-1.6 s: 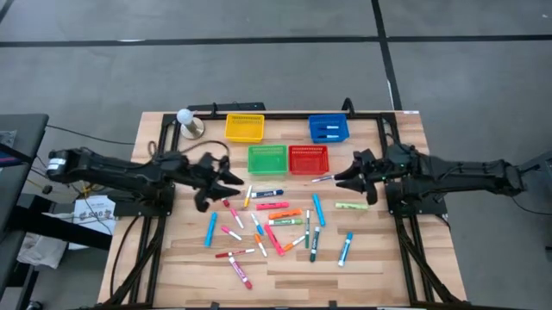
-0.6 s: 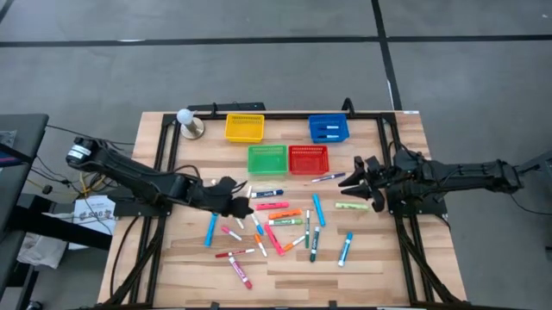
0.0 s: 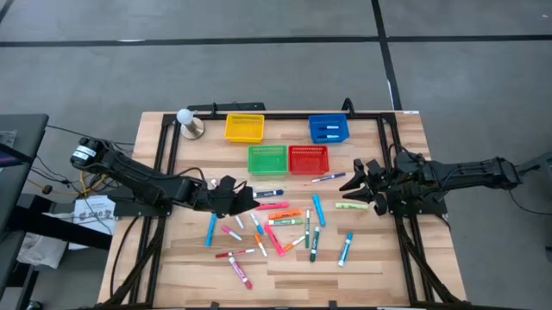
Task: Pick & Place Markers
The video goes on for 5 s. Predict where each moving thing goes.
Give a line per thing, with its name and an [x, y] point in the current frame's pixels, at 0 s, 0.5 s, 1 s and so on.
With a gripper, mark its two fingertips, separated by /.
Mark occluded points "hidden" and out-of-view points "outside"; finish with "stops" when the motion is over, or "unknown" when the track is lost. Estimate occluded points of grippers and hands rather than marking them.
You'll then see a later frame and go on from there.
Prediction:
robot's left gripper: [254, 207]/[260, 205] [242, 203]/[249, 201] [235, 222]/[243, 219] [232, 222]/[241, 219] [233, 221]/[241, 218] [232, 222]/[240, 219] [234, 216]/[242, 213] [233, 215]/[241, 212] [236, 212]/[238, 212] [238, 212]/[238, 212] [244, 213]/[244, 213]
robot's right gripper: [342, 196]/[340, 191] [342, 196]/[340, 191] [353, 196]/[350, 190] [362, 193]/[359, 187] stops

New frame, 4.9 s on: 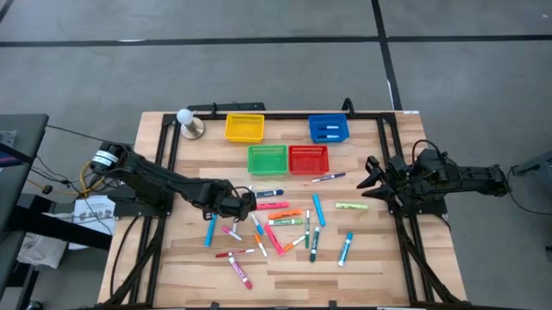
white marker with magenta cap: [235, 222] [235, 222] [235, 222] [235, 222] [235, 221] [235, 221] [242, 211] [258, 189] [269, 180] [273, 178] [273, 178]
robot's left gripper: [240, 211]/[240, 211] [238, 216]/[245, 216] [233, 213]/[243, 212] [234, 215]/[242, 215] [236, 215]/[238, 215] [234, 212]/[237, 212] [236, 212]/[239, 212] [257, 188]/[259, 187] [272, 175]/[274, 174] stops
robot's right gripper: [361, 194]/[357, 189] [361, 194]/[357, 189] [360, 194]/[357, 189] [360, 194]/[357, 189] [360, 194]/[356, 188] [360, 194]/[356, 188] [360, 194]/[356, 188] [353, 170]/[351, 165] [319, 184]/[318, 180] [295, 188]/[293, 181] [278, 188]/[277, 181]

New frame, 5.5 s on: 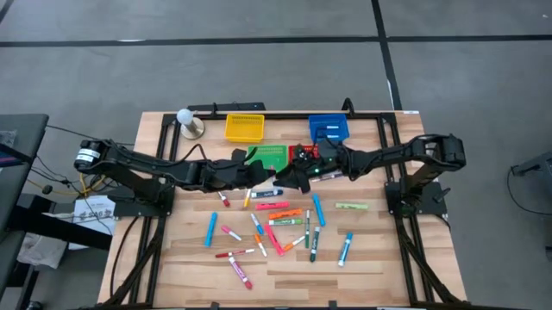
white marker with magenta cap: [273, 177] [273, 176] [273, 176] [273, 176] [273, 177] [273, 180] [273, 183] [273, 182] [287, 168] [315, 137] [327, 123]
robot's left gripper: [274, 173]/[276, 172] [274, 172]/[276, 171] [274, 171]/[276, 171] [274, 171]/[276, 171] [274, 175]/[276, 175] [274, 178]/[276, 178] [274, 178]/[276, 178] [272, 178]/[276, 178] [264, 160]/[269, 161] [254, 159]/[259, 160] [250, 144]/[255, 144]
robot's right gripper: [273, 183]/[272, 178] [273, 184]/[272, 180] [272, 183]/[271, 179] [261, 194]/[260, 193] [265, 192]/[264, 192] [265, 192]/[265, 192] [266, 192]/[266, 192] [266, 190]/[266, 190] [269, 189]/[269, 189] [306, 140]/[306, 140] [320, 120]/[320, 120]

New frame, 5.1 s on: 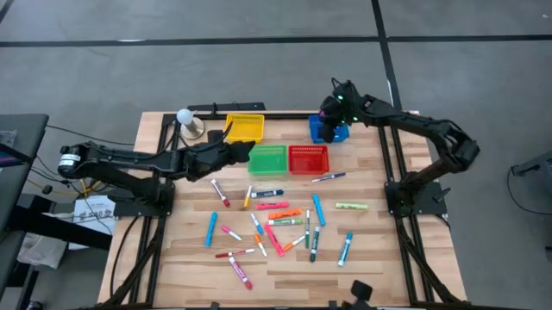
robot's left gripper: [250, 142]/[255, 142] [249, 139]/[255, 139] [248, 137]/[254, 137] [249, 138]/[254, 137] [254, 148]/[259, 151] [259, 175]/[263, 181] [259, 211]/[262, 215] [234, 231]/[239, 236] [229, 227]/[230, 236] stops
robot's right gripper: [319, 120]/[319, 120] [325, 127]/[325, 127] [326, 131]/[326, 131] [326, 131]/[327, 128] [319, 119]/[319, 117] [335, 151]/[333, 148] [337, 173]/[335, 171] [331, 180]/[329, 178] stops

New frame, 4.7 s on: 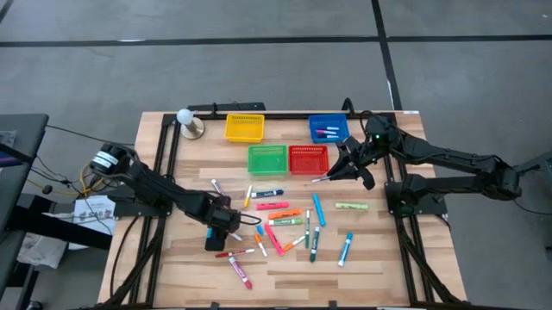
white marker with pink cap: [231, 232] [231, 232] [233, 231] [238, 220] [244, 206] [255, 192] [265, 178] [271, 170] [271, 169] [271, 169] [272, 163]
robot's left gripper: [229, 225]/[227, 235] [227, 227]/[225, 234] [226, 230]/[225, 232] [228, 227]/[228, 229] [251, 207]/[251, 209] [269, 186]/[270, 188] [271, 178]/[271, 179] [271, 177]/[272, 178] stops
robot's right gripper: [329, 178]/[327, 176] [329, 178]/[327, 176] [329, 178]/[327, 176] [329, 178]/[327, 176] [323, 173]/[322, 171] [300, 179]/[297, 174] [281, 172]/[277, 164] [270, 171]/[267, 164] [267, 166]/[265, 162] [266, 164]/[266, 164] [266, 159]/[266, 159]

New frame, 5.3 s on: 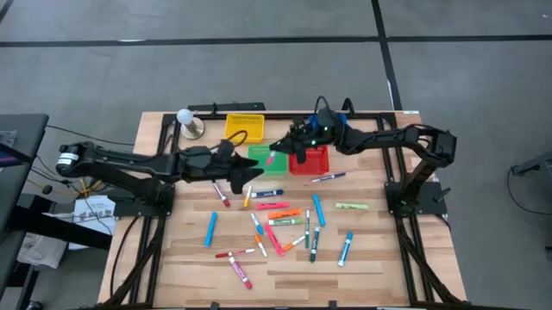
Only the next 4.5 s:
white marker with pink cap: [273, 153] [305, 119] [325, 118] [324, 127] stops
robot's left gripper: [259, 161]/[263, 169] [248, 148]/[253, 158] [247, 141]/[254, 150] [246, 138]/[253, 147] [246, 138]/[253, 146] [246, 138]/[253, 147] [246, 138]/[253, 147] [246, 139]/[253, 148] [249, 144]/[255, 153] [254, 157]/[257, 167]
robot's right gripper: [270, 148]/[270, 148] [302, 114]/[302, 114] [326, 103]/[326, 103] [326, 123]/[326, 123] [324, 130]/[324, 129] [324, 132]/[324, 130] [322, 129]/[322, 126] [311, 121]/[311, 118] [330, 142]/[329, 140] [344, 146]/[343, 144]

